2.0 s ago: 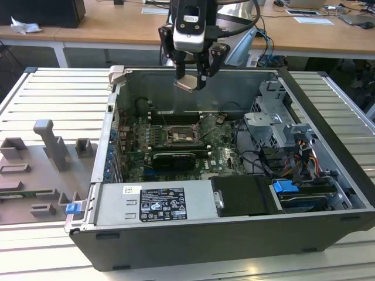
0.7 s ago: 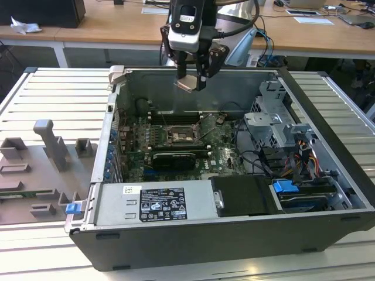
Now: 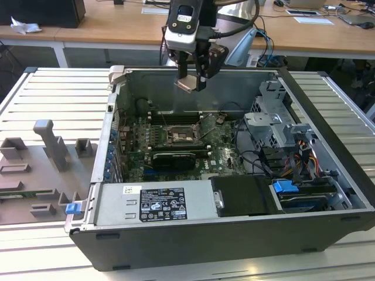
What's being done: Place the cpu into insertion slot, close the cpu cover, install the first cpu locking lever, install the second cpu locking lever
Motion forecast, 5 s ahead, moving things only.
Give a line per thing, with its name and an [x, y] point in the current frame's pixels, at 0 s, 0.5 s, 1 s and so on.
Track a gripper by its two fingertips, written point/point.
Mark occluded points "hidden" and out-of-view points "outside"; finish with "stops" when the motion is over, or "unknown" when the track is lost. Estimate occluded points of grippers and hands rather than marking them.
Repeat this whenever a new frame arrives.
square silver CPU chip: [189, 83] [189, 83] [189, 84] [190, 84] [190, 84] [190, 85] [191, 86] [191, 88] [191, 89] stops
gripper: [199, 91]/[184, 82] [199, 92]/[184, 82] [199, 93]/[185, 82] [199, 93]/[186, 82] [199, 94]/[187, 82] [198, 95]/[188, 83] [198, 98]/[188, 86] [198, 99]/[189, 87] stops

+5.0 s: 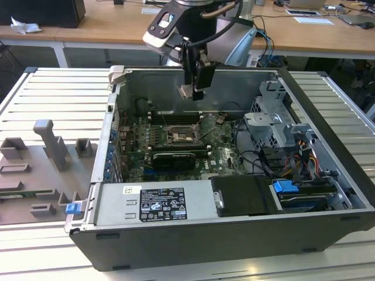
square silver CPU chip: [191, 91] [191, 92] [192, 93] [192, 94] [191, 95] [191, 97] [190, 99] [189, 101] [189, 103] [188, 105] [188, 107]
gripper: [197, 101]/[190, 89] [196, 102]/[191, 89] [196, 103]/[191, 90] [196, 104]/[191, 91] [195, 106]/[191, 93] [195, 108]/[191, 95] [194, 110]/[190, 97] [193, 112]/[189, 99] [192, 113]/[188, 100] [192, 115]/[188, 102] [191, 118]/[189, 105]

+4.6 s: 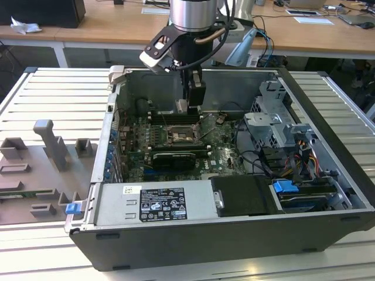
square silver CPU chip: [188, 105] [188, 108] [188, 110] [188, 111] [187, 115] [187, 118] [187, 120] [186, 122] [185, 125] stops
gripper: [192, 116]/[188, 103] [191, 119]/[189, 105] [191, 120]/[189, 107] [191, 121]/[189, 108] [190, 125]/[189, 112] [190, 128]/[188, 115] [189, 131]/[188, 118] [189, 134]/[187, 121] [188, 135]/[185, 122] stops

